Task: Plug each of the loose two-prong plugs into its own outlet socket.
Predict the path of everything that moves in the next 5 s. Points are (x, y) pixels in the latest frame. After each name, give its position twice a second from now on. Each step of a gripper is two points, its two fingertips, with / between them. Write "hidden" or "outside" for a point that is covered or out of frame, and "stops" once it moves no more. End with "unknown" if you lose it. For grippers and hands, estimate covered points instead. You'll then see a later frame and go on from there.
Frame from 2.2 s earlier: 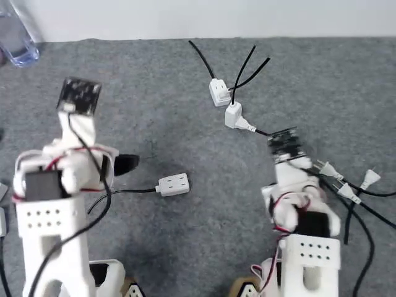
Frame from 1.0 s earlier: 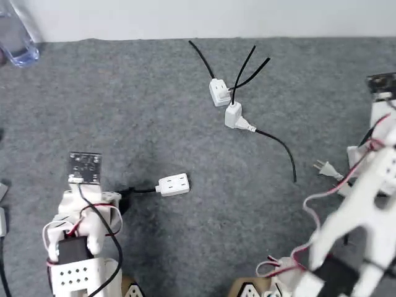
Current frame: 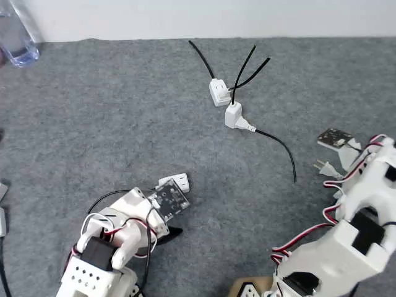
white two-prong plug with black cord: (362, 203) (362, 203) (362, 203) (362, 203) (358, 213) (343, 218) (334, 217) stops
left gripper: (158, 210)/(183, 230) (158, 185)/(186, 224) (167, 174)/(192, 205) (170, 174)/(197, 201) (170, 174)/(197, 201) (170, 174)/(197, 200) (169, 174)/(199, 198) (176, 170)/(211, 191) (139, 141)/(179, 144) (134, 170)/(165, 173) (130, 188)/(156, 192)
right gripper: (350, 198)/(362, 187) (350, 198)/(362, 187) (348, 197)/(360, 186) (348, 197)/(360, 186) (335, 207)/(345, 195) (316, 204)/(324, 193) (304, 206)/(312, 194) (298, 206)/(308, 194) (297, 206)/(308, 193) (299, 204)/(311, 191) (299, 204)/(312, 190)

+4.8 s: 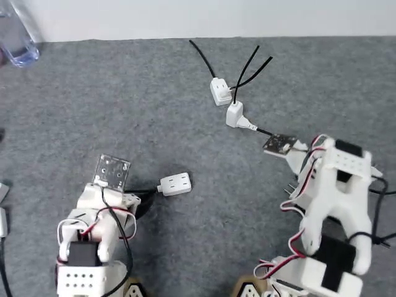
white two-prong plug with black cord: (332, 215) (332, 215) (332, 215) (332, 215) (332, 215) (333, 217) (332, 219) (311, 217) hidden hidden (260, 202)
left gripper: (131, 187)/(157, 191) (127, 190)/(153, 193) (126, 190)/(152, 192) (126, 190)/(152, 192) (126, 190)/(152, 192) (126, 190)/(152, 192) (126, 190)/(152, 192) (123, 190)/(150, 181) (138, 179)/(172, 178) (153, 169)/(194, 175) (157, 166)/(198, 174)
right gripper: (300, 203)/(312, 189) (298, 205)/(312, 191) (299, 205)/(312, 191) (299, 204)/(311, 191) (300, 203)/(310, 191) (301, 202)/(309, 191) (299, 200)/(309, 190) (277, 199)/(286, 188) (255, 198)/(264, 186) (233, 197)/(242, 185) (214, 199)/(221, 186)

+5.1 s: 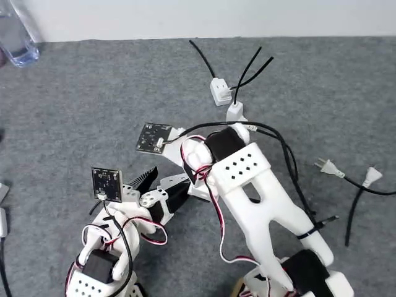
white two-prong plug with black cord: (260, 202) (265, 196) (271, 189) (271, 186) (271, 181) hidden hidden hidden (265, 206) (270, 214) (270, 214)
left gripper: (157, 166)/(198, 174) (156, 165)/(196, 174) (155, 163)/(195, 173) (154, 162)/(193, 171) (153, 160)/(191, 169) (152, 160)/(193, 167) (156, 166)/(197, 174) (157, 166)/(198, 174) (157, 166)/(199, 173) (157, 171)/(198, 179) (155, 188)/(196, 202)
right gripper: (210, 199)/(217, 186) (212, 196)/(218, 182) (213, 192)/(220, 178) (213, 190)/(219, 176) (211, 188)/(218, 174) (211, 188)/(218, 174) (212, 190)/(220, 176) (244, 192)/(256, 179) (285, 195)/(301, 183) (291, 210)/(304, 195) (307, 218)/(318, 201)

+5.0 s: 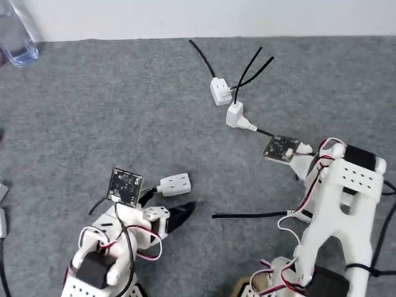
white two-prong plug with black cord: (270, 214) (270, 214) (270, 214) (271, 215) (271, 215) (271, 215) (269, 213) (268, 206) (272, 191) (277, 175) (278, 161)
left gripper: (155, 188)/(196, 202) (149, 184)/(192, 203) (150, 182)/(192, 200) (157, 183)/(195, 200) (160, 183)/(201, 201) (162, 184)/(205, 203) (156, 181)/(200, 196) (147, 175)/(190, 181) (147, 175)/(188, 181) (147, 176)/(186, 181) (147, 176)/(185, 181)
right gripper: (307, 218)/(318, 201) (305, 222)/(310, 204) (304, 223)/(307, 205) (303, 222)/(304, 207) (302, 222)/(304, 209) (302, 221)/(304, 208) (300, 221)/(302, 209) (294, 219)/(298, 209) (285, 211)/(293, 206) (277, 203)/(289, 202) (264, 192)/(277, 196)

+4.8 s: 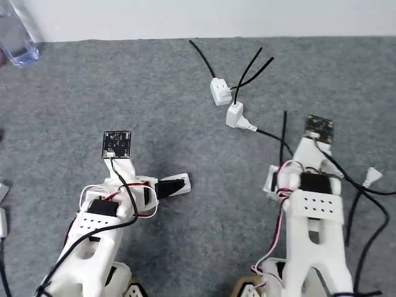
white two-prong plug with black cord: (280, 166) (270, 159) (257, 161) (249, 165) (249, 165) (249, 165) (249, 165) (249, 165) (249, 165) hidden (278, 183)
left gripper: (147, 176)/(185, 181) (147, 176)/(185, 181) (147, 176)/(185, 181) (147, 176)/(185, 181) (147, 176)/(185, 181) (147, 176)/(185, 181) (139, 174)/(177, 176) (131, 171)/(170, 170) (126, 170)/(165, 166) stops
right gripper: (272, 198)/(286, 199) (253, 188)/(267, 194) (248, 187)/(269, 192) (261, 184)/(294, 186) (272, 186)/(342, 147) (272, 189)/(273, 129) (265, 192)/(259, 139) (257, 195)/(244, 149) (252, 196)/(238, 165) (253, 201)/(244, 185) (252, 205)/(248, 190)

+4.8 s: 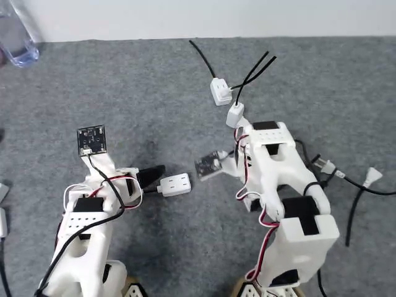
white two-prong plug with black cord: (278, 183) (278, 184) (278, 185) (278, 186) (277, 186) (277, 187) (277, 187) (276, 189) (271, 191) (257, 190) (257, 186)
left gripper: (126, 170)/(165, 166) (126, 170)/(165, 166) (126, 170)/(165, 166) (126, 170)/(165, 166) (126, 170)/(165, 166) (126, 170)/(165, 166) (126, 170)/(165, 166) (128, 166)/(171, 161) (136, 160)/(182, 152) (159, 160)/(202, 151) (165, 158)/(204, 152)
right gripper: (254, 209)/(249, 194) (249, 198)/(247, 184) (247, 192)/(247, 179) (248, 194)/(247, 180) (247, 195)/(245, 182) (247, 199)/(244, 185) (247, 201)/(243, 187) (243, 197)/(242, 183) (235, 190)/(239, 177) (222, 183)/(228, 170) (220, 176)/(227, 164)

